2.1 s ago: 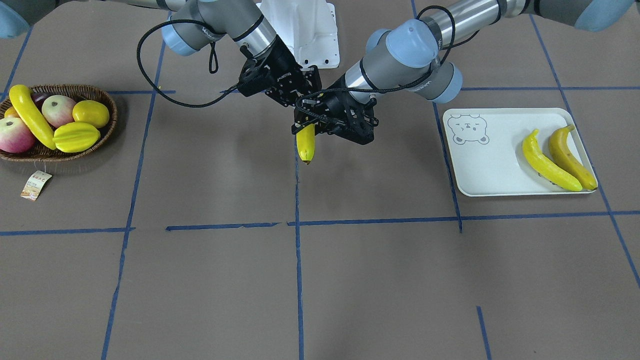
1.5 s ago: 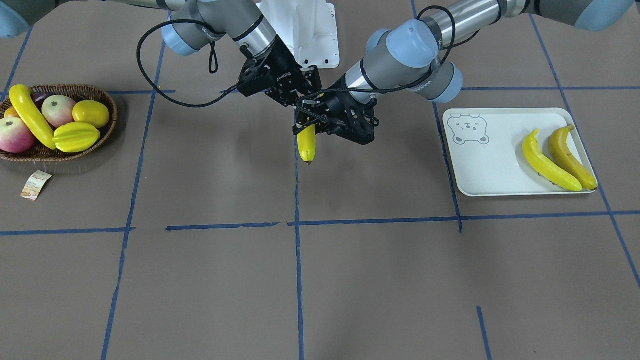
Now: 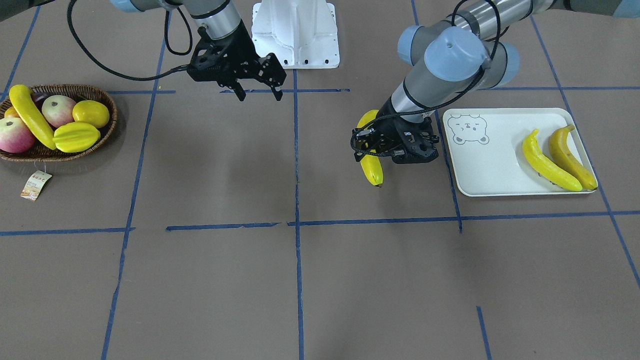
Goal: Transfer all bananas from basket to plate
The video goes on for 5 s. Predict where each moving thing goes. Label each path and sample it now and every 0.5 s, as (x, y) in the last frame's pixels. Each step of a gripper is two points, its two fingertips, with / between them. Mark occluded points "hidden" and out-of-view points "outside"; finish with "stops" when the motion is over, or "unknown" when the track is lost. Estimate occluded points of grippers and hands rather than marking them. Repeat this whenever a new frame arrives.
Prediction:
yellow banana: (369, 149) (418, 150) (467, 152) (516, 153) (520, 157) (518, 161) stops
robot's left gripper: (365, 159)/(354, 159) (439, 150)/(427, 153) (507, 152)/(498, 158) (524, 163)/(518, 170) (530, 167)/(520, 178) (536, 154)/(515, 167) (518, 144)/(496, 150) (511, 146)/(488, 151) stops
robot's right gripper: (281, 99)/(247, 100) (246, 97)/(209, 94) (225, 106)/(188, 101) (223, 107)/(186, 101) (221, 108)/(185, 102) (193, 103)/(154, 97) (126, 84)/(85, 82) (86, 87)/(44, 91) (47, 95)/(5, 107) (36, 97)/outside (44, 94)/(12, 107)

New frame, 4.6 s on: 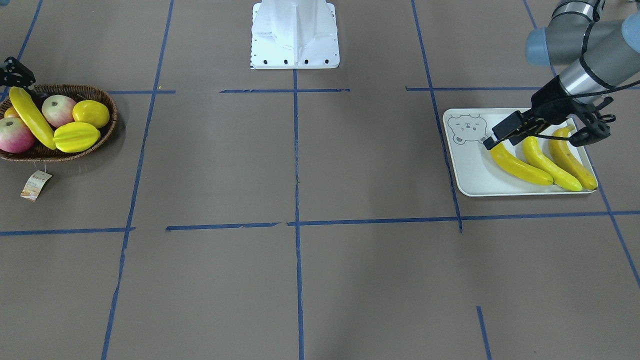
yellow banana: (31, 116) (31, 116) (31, 122) (32, 129) (32, 136) (63, 139) (106, 140) (170, 134) (235, 128) (282, 123) (284, 121)
robot's left gripper: (509, 144)/(485, 148) (509, 144)/(486, 148) (507, 145)/(484, 149) (505, 144)/(481, 148) (494, 144)/(470, 147) (466, 143)/(440, 142) (412, 136)/(383, 131) (379, 135)/(348, 129) (344, 136)/(312, 133) (309, 132)/(280, 130) (297, 130)/(272, 128)
robot's right gripper: (37, 96)/(0, 110) (45, 94)/(15, 106) (40, 98)/(24, 104) (25, 101)/(9, 107) (43, 112)/(27, 118) (93, 115)/(78, 120) (170, 116)/(156, 122) (235, 111)/(222, 117) (281, 106)/(269, 114) (300, 97)/(288, 105) (302, 95)/(290, 104)

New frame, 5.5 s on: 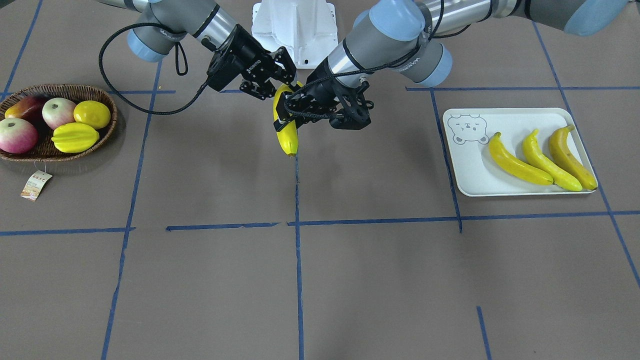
yellow banana: (286, 120) (295, 124) (306, 127) (354, 134) (402, 140) (448, 147) (483, 156) (492, 162) (496, 167) stops
robot's left gripper: (287, 130)/(274, 129) (290, 131)/(277, 131) (306, 140)/(294, 140) (341, 150)/(328, 152) (399, 144)/(385, 148) (458, 157)/(445, 164) (499, 168)/(490, 177) (511, 168)/(507, 179) (515, 172)/(511, 187) (530, 165)/(517, 189) (585, 164)/(561, 179)
robot's right gripper: (302, 95)/(290, 104) (304, 90)/(278, 109) (289, 100)/(261, 117) (247, 113)/(218, 124) (210, 117)/(174, 122) (155, 111)/(112, 114) (107, 106)/(62, 112) (102, 106)/(56, 111) (102, 103)/(55, 108) (96, 102)/(50, 107) (53, 106)/(3, 111)

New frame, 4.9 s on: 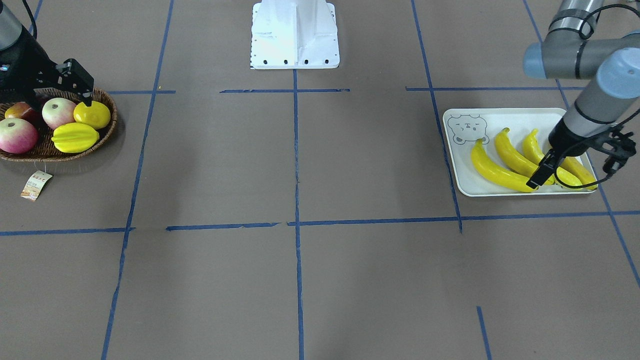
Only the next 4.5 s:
robot's left gripper: (577, 165)/(554, 181) outside/(604, 155) outside outside outside outside outside stops
robot's right gripper: (63, 105)/(14, 110) outside outside outside outside outside outside outside stops

